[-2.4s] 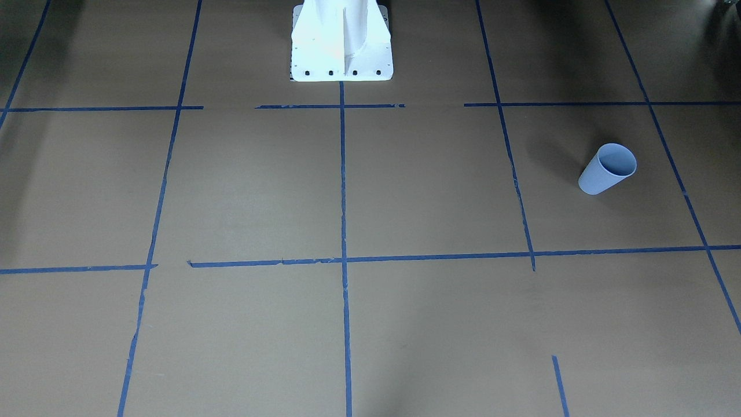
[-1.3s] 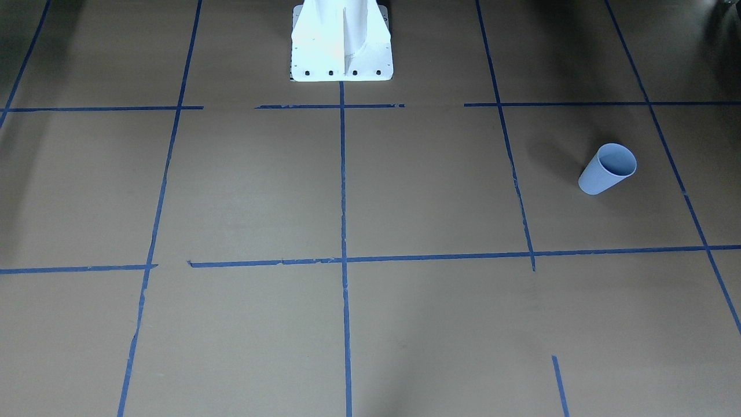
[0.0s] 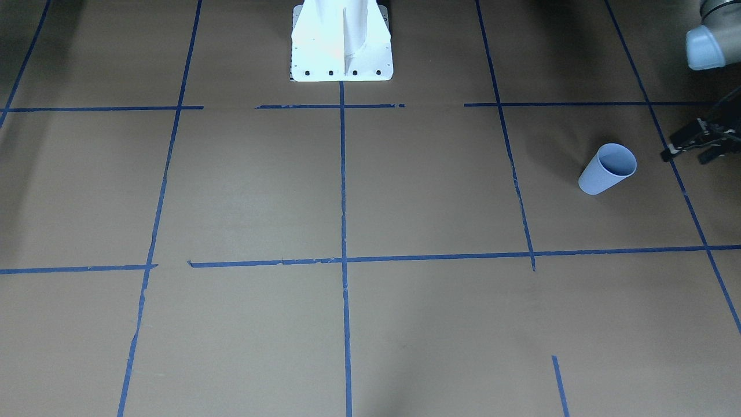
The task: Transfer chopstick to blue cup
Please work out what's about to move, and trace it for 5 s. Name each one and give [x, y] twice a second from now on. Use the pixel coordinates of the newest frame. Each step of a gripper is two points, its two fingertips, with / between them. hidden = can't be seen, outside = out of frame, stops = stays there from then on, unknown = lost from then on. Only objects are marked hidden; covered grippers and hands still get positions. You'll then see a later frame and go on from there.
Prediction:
blue cup: [607, 169] [607, 169] [605, 167] [603, 165] [576, 157] [506, 141] [447, 140] [404, 157] [361, 175] [345, 182] [345, 181]
robot's left gripper: [699, 161]/[664, 159] [659, 161]/[625, 160] [641, 162]/[609, 160] [627, 164]/[612, 163] [613, 154]/[612, 154] [561, 136]/[559, 136] [430, 140]/[428, 141] [365, 167]/[362, 167] [359, 171]/[357, 172] [370, 167]/[352, 169] [403, 146]/[360, 150]

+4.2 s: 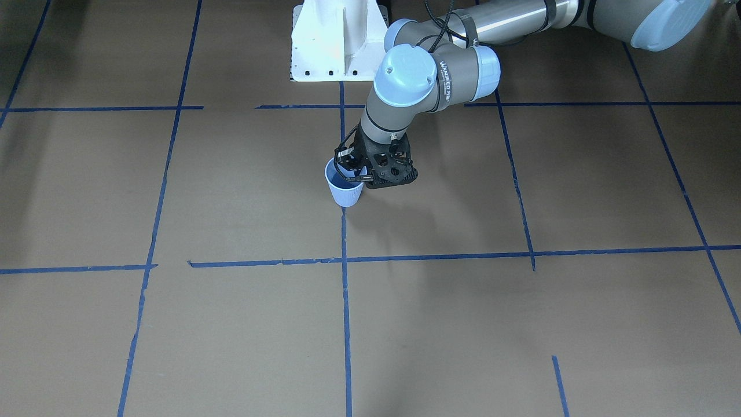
robot's left gripper: [363, 171]/[357, 172] [379, 161]/[350, 163] [418, 142]/[374, 145] [443, 137]/[400, 140] [448, 134]/[405, 136] [448, 131]/[405, 133] [447, 128]/[404, 129] [446, 125]/[403, 125] [445, 122]/[402, 121] stops

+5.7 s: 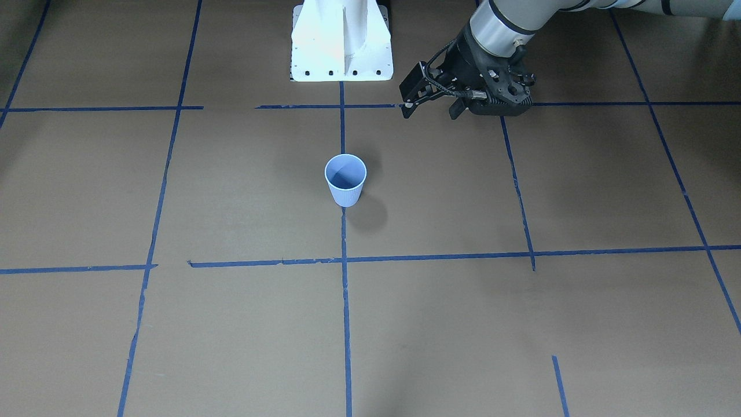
pink chopstick: hidden hidden hidden hidden hidden hidden hidden hidden [8, 213] [111, 178] [274, 123]
robot's left gripper: [448, 117]/[405, 115] [448, 117]/[405, 115] [448, 117]/[405, 115] [448, 115]/[404, 114] [447, 113]/[404, 111] [447, 112]/[403, 111] [447, 112]/[404, 110] [473, 117]/[430, 114] [577, 146]/[532, 139] [682, 151]/[634, 144] outside/[703, 153]
robot's right gripper: outside outside outside outside outside outside outside outside outside [137, 108]/[131, 107] [277, 83]/[272, 82]

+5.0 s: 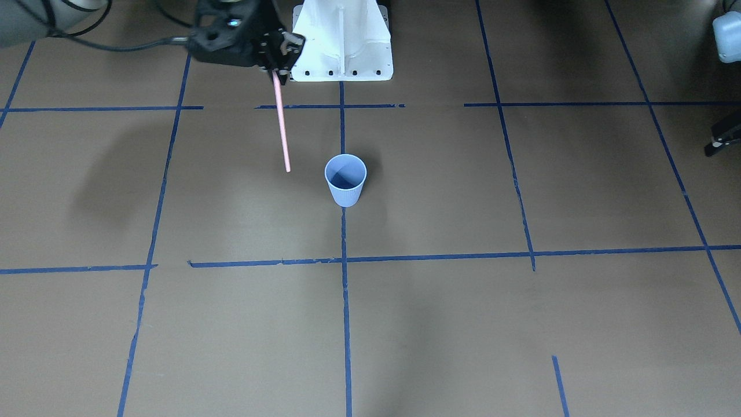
pink chopstick: [281, 120] [313, 123] [343, 126] [354, 145] [363, 163] [363, 169] [363, 176] stops
robot's left gripper: outside/[706, 153] outside/[718, 155] outside/[718, 156] outside/[719, 156] outside/[719, 157] outside/[719, 158] outside/[736, 158] outside stops
robot's right gripper: [280, 82]/[276, 81] [321, 77]/[317, 77] [344, 89]/[339, 89] [350, 94]/[345, 93] [366, 94]/[340, 94] [346, 103]/[299, 101] [227, 136]/[176, 132] [69, 163]/[5, 160] outside outside outside

